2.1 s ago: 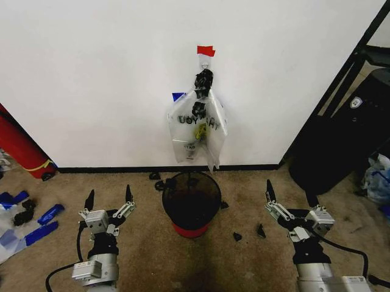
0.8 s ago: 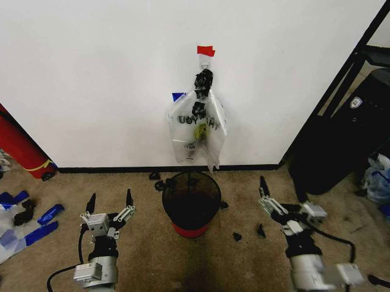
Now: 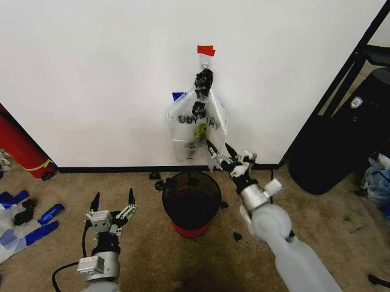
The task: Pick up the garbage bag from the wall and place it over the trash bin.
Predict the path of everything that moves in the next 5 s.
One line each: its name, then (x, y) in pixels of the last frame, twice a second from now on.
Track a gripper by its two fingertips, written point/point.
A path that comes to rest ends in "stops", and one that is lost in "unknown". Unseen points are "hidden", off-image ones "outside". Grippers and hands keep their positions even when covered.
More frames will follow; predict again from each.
clear plastic bag with blue handles: (198, 129) (198, 129) (198, 129) (198, 129) (200, 128) (201, 127) (205, 130) (213, 138) (218, 142) stops
robot's left gripper: (101, 193)/(130, 189) (100, 192)/(130, 187) (99, 191)/(129, 186) (101, 189)/(131, 184) (101, 189)/(131, 184) (101, 190)/(131, 185) (104, 190)/(134, 185) (112, 188)/(141, 184) (118, 187)/(147, 184) stops
robot's right gripper: (224, 144)/(209, 142) (207, 124)/(192, 120) (206, 113)/(191, 109) (200, 109)/(193, 107) (201, 107)/(201, 107) (205, 118)/(205, 118) (211, 138)/(211, 138) (222, 156)/(221, 156) (231, 172)/(231, 172) (229, 191)/(229, 191) (228, 201)/(228, 201)

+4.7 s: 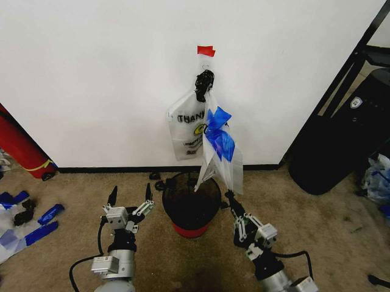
clear plastic bag with blue handles: (221, 146) (218, 142) (215, 138) (219, 136) (221, 135) (222, 134) (223, 135) (222, 136) (220, 137) stops
robot's left gripper: (119, 186)/(148, 183) (119, 186)/(149, 183) (141, 169)/(170, 171) (184, 156)/(208, 159) (212, 148)/(233, 149) (215, 143)/(233, 143) (219, 141)/(229, 141) (224, 139)/(224, 139) (208, 137)/(208, 137) (212, 138)/(212, 138) (212, 138)/(212, 138)
robot's right gripper: (231, 198)/(230, 198) (227, 190)/(227, 190) (230, 154)/(230, 154) (244, 150)/(243, 150) (251, 153)/(251, 153) (253, 154)/(252, 154) (254, 154)/(254, 154) (255, 154)/(255, 154) (268, 157)/(257, 161) (267, 133)/(244, 148) (241, 129)/(223, 146)

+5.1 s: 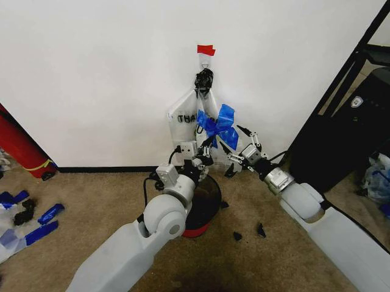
clear plastic bag with blue handles: (218, 137) (217, 136) (217, 138) (219, 138) (219, 140) (216, 149) (210, 177) (208, 168) (195, 174) (193, 186) (195, 195)
robot's left gripper: (212, 138)/(212, 138) (212, 138)/(212, 138) (202, 137)/(202, 137) (188, 144)/(188, 144) (179, 158)/(179, 158) (174, 166)/(174, 166) (170, 164)/(170, 164) (169, 142)/(169, 142) (158, 151)/(158, 151) (159, 178)/(159, 178) (158, 209)/(159, 209)
robot's right gripper: (239, 128)/(223, 144) (231, 132)/(226, 137) (241, 129)/(241, 129) (256, 137)/(256, 137) (256, 151)/(256, 151) (251, 167)/(251, 167) (254, 161)/(254, 161) (252, 133)/(252, 133) (228, 149)/(228, 149) (228, 174)/(228, 174) (232, 201)/(231, 201)

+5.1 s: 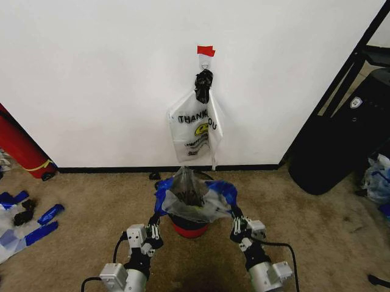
clear plastic bag with blue handles: (195, 197) (198, 207) (197, 209) (197, 206) (197, 206) (197, 207) (197, 207) (197, 207) (197, 207) (197, 206) (195, 204)
robot's left gripper: (159, 212)/(159, 212) (156, 223)/(156, 223) (156, 233)/(157, 233) (158, 227)/(159, 227) (159, 229)/(163, 228) (145, 228)/(164, 225) (142, 191)/(169, 191) (153, 171)/(175, 177) (168, 169)/(185, 176) (177, 173)/(185, 176) (180, 175)/(181, 175)
robot's right gripper: (232, 204)/(232, 204) (240, 220)/(240, 220) (241, 215)/(241, 215) (234, 209)/(234, 209) (236, 207)/(232, 207) (252, 210)/(235, 209) (269, 201)/(241, 202) (288, 181)/(256, 183) (308, 201)/(275, 198) (314, 201)/(281, 196) (319, 199)/(285, 193)

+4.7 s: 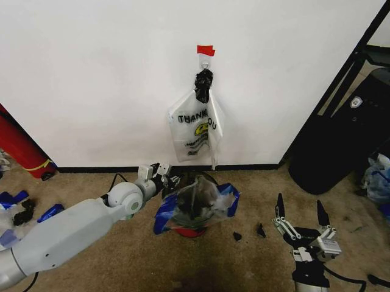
black mesh trash bin with red base: (190, 203) (186, 202) (181, 202) (179, 202) (181, 204) stops
robot's left gripper: (178, 172)/(183, 174) (178, 177)/(179, 177) (154, 177)/(155, 177) (154, 195)/(154, 195) (155, 194)/(156, 194) (155, 198)/(160, 195) (131, 182)/(149, 175) (135, 172)/(162, 178) (128, 178)/(157, 183) (125, 177)/(154, 180) (124, 175)/(153, 178)
robot's right gripper: (314, 201)/(281, 196) (319, 200)/(285, 193) (313, 199)/(281, 193) (309, 195)/(277, 189) (308, 196)/(275, 191) (307, 197)/(274, 191) (295, 199)/(265, 193) (269, 203)/(244, 200) (228, 193)/(206, 192) (220, 197)/(198, 197) (209, 203)/(196, 202)

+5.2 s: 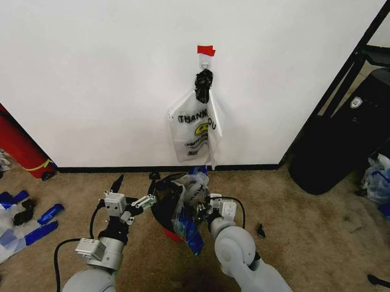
clear plastic bag with blue handles: (191, 206) (192, 205) (197, 198) (205, 195) (208, 197) (209, 198) (210, 198) (210, 199) (204, 198) stops
black mesh trash bin with red base: (180, 206) (178, 209) (184, 203) (193, 202) (196, 203) (197, 203) (197, 203) (197, 204) (196, 202) (200, 201) (204, 199)
robot's left gripper: (125, 176)/(153, 178) (127, 177)/(155, 179) (130, 170)/(159, 173) (158, 161)/(183, 164) (188, 169)/(211, 171) (191, 171)/(207, 172) (195, 172)/(200, 172) (196, 171)/(196, 171) (178, 159)/(178, 159) (161, 160)/(162, 160) (160, 165)/(161, 165)
robot's right gripper: (207, 203)/(199, 203) (204, 204)/(204, 204) (209, 195)/(209, 195) (222, 191)/(222, 191) (220, 194)/(220, 194) (222, 195)/(222, 195) (224, 194)/(224, 194) (223, 195)/(223, 195) (223, 196)/(223, 196) (227, 195)/(227, 195) (232, 192)/(232, 192)

